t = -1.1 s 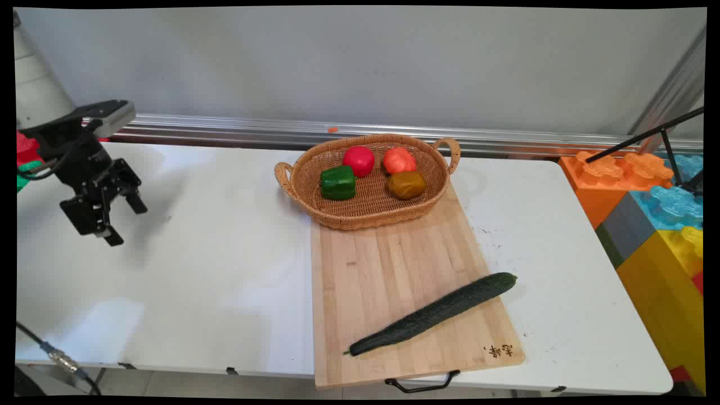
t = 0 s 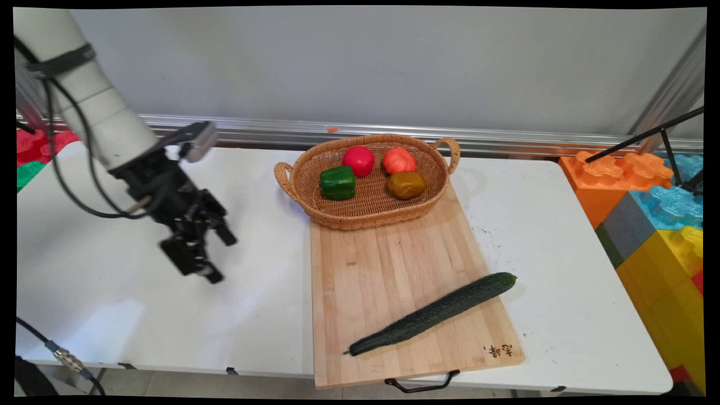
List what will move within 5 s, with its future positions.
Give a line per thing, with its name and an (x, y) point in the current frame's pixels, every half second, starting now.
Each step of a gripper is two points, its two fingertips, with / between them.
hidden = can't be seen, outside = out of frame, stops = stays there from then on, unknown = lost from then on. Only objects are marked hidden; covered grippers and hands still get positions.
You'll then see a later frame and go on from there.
dark green cucumber: (434, 313) (434, 313) (434, 313) (434, 313) (434, 313) (434, 313) (434, 312) (435, 301) (438, 266) (440, 212) (431, 173)
black robot gripper: (215, 278)/(231, 241) (289, 286)/(292, 247) (353, 294)/(347, 255) (392, 308)/(379, 271) (415, 320)/(398, 283) (422, 328)/(405, 292) (419, 331)/(405, 303) (418, 319)/(409, 301) (413, 283)/(406, 265) (401, 227)/(397, 210) (385, 186)/(383, 170)

